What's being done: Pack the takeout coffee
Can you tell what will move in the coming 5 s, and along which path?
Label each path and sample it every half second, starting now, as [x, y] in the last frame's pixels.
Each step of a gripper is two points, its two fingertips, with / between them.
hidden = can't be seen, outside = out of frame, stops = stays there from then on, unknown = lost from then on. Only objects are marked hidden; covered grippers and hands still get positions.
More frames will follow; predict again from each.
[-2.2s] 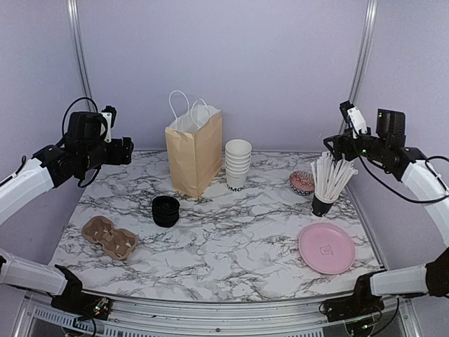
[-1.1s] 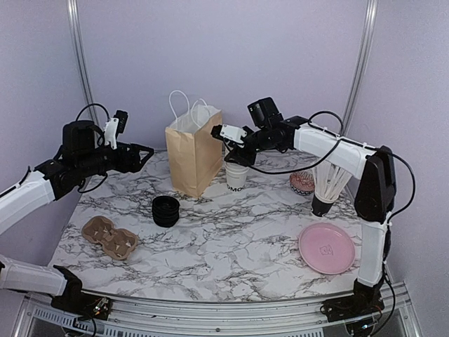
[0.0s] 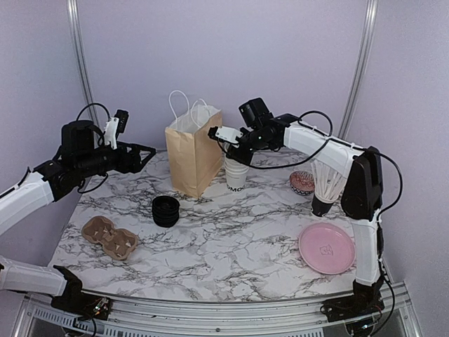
white paper cup: [237, 155] [241, 145] [245, 134] [245, 135] [245, 132] [253, 200] [242, 225] [233, 228] stops
stack of white paper cups: [236, 168] [238, 166] [240, 162] [238, 161] stops
robot's left gripper: [137, 148]/[155, 152] [139, 149]/[157, 153] [145, 153]/[161, 157] [148, 157]/[165, 161] [148, 159]/[167, 163] [136, 156]/[157, 160] [134, 156]/[155, 159] [135, 156]/[156, 160] [142, 160]/[158, 164] [144, 162]/[160, 166] [146, 163]/[159, 166]
robot's right gripper: [229, 157]/[230, 152] [232, 155]/[232, 154] [244, 129]/[244, 129] [241, 130]/[241, 130] [242, 128]/[242, 127] [255, 199]/[255, 199] [239, 223]/[239, 223] [230, 236]/[230, 227] [275, 176]/[277, 169] [327, 167]/[334, 159] [303, 180]/[307, 170]

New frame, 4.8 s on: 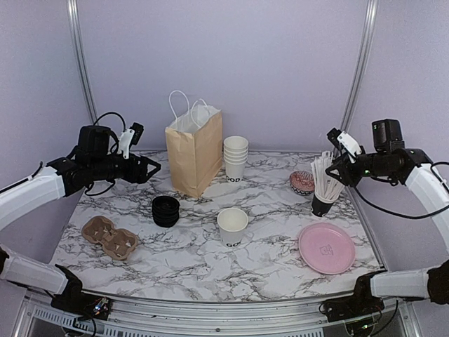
black plastic lid: [166, 204] [166, 204] [166, 204] [165, 204] [164, 204] [165, 199] [168, 187] [184, 157] [195, 145] [200, 141] [201, 140]
robot's left gripper: [145, 163]/[159, 167] [149, 171]/[161, 172] [150, 184]/[162, 185] [149, 199]/[156, 201] [149, 198]/[157, 200] [154, 200]/[155, 200] [157, 186]/[158, 186] [178, 162]/[179, 161] [194, 151]/[195, 151] [200, 148]/[200, 147] [202, 148]/[202, 148]
robot's right gripper: [326, 171]/[333, 164] [273, 197]/[274, 187] [254, 213]/[254, 203] [255, 218]/[255, 208] [255, 218]/[256, 207] [256, 218]/[256, 208] [253, 213]/[254, 200] [223, 163]/[224, 147] [205, 155]/[204, 142] [198, 153]/[201, 143] [198, 151]/[201, 141]

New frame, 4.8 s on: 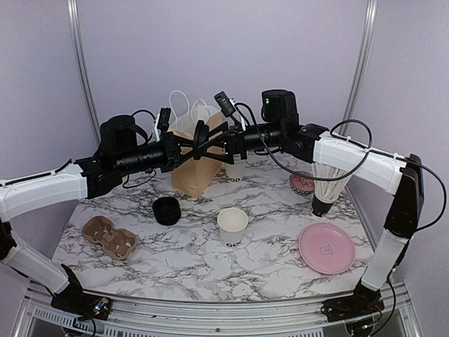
black plastic lid: [201, 140] [201, 140] [223, 179] [240, 202] [239, 210] [237, 211] [235, 213] [232, 217] stops
robot's left gripper: [201, 148]/[202, 147] [202, 151]/[204, 148] [178, 162]/[190, 159] [169, 168]/[182, 169] [169, 175]/[182, 176] [169, 177]/[182, 179] [169, 179]/[182, 181] [169, 182]/[183, 184] [184, 205]/[196, 203] [202, 217]/[214, 212] [210, 216]/[222, 211]
robot's right gripper: [198, 151]/[201, 141] [199, 151]/[203, 142] [224, 185]/[227, 166] [245, 213]/[245, 193] [244, 221]/[244, 203] [243, 222]/[242, 204] [241, 224]/[240, 206] [240, 228]/[238, 206] [253, 198]/[257, 184] [255, 217]/[258, 212] [244, 213]/[247, 211]

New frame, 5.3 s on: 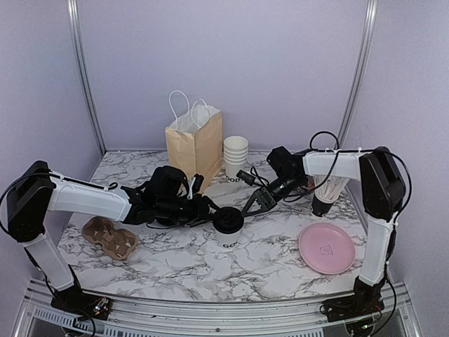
robot's left gripper: [214, 218]/[223, 214] [216, 217]/[222, 213] [213, 219]/[223, 214] [203, 216]/[213, 212] [203, 223]/[210, 220] [207, 225]/[214, 221] [209, 224]/[213, 221] [212, 218]/[215, 215] [209, 214]/[217, 209] [202, 201]/[213, 197] [208, 213]/[217, 210]
robot's right gripper: [242, 216]/[244, 215] [241, 216]/[242, 216] [240, 214]/[243, 213] [246, 211]/[249, 207] [245, 221]/[247, 218] [241, 223]/[243, 221] [240, 224]/[242, 222] [241, 222]/[243, 222] [244, 216]/[245, 214] [244, 209]/[246, 206] [238, 203]/[240, 201]

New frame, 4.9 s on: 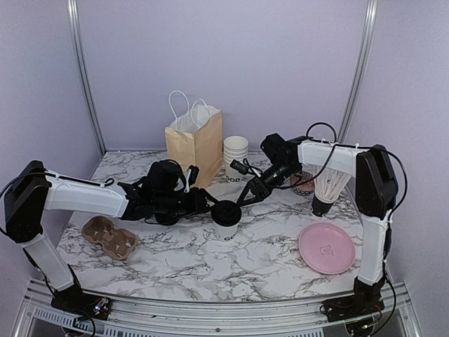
robot's left gripper: [210, 208]/[219, 205] [208, 216]/[216, 212] [200, 209]/[207, 206] [204, 212]/[209, 209] [206, 214]/[210, 211] [211, 210]/[213, 209] [213, 210]/[215, 208] [215, 209]/[218, 207] [218, 214]/[220, 213] [207, 230]/[217, 226] [196, 206]/[205, 200]

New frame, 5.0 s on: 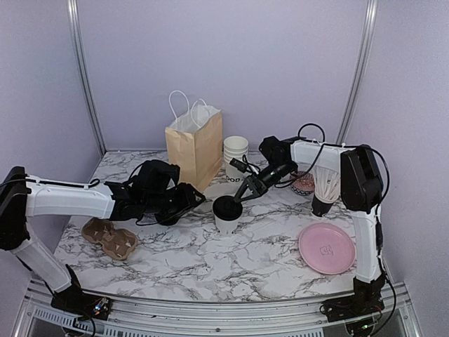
robot's left gripper: [195, 206]/[205, 200] [209, 206]/[218, 200] [210, 206]/[220, 201] [200, 204]/[210, 198] [206, 198]/[219, 192] [220, 195]/[231, 190] [215, 208]/[224, 205] [206, 212]/[216, 207] [209, 204]/[217, 199] [212, 208]/[218, 204] [212, 209]/[217, 206]
robot's right gripper: [235, 201]/[238, 201] [239, 204]/[242, 203] [238, 201]/[240, 200] [233, 200]/[232, 200] [241, 199]/[242, 197] [243, 207]/[246, 204] [240, 201]/[244, 199] [242, 202]/[247, 200] [249, 210]/[253, 207] [239, 217]/[242, 213] [236, 215]/[239, 213]

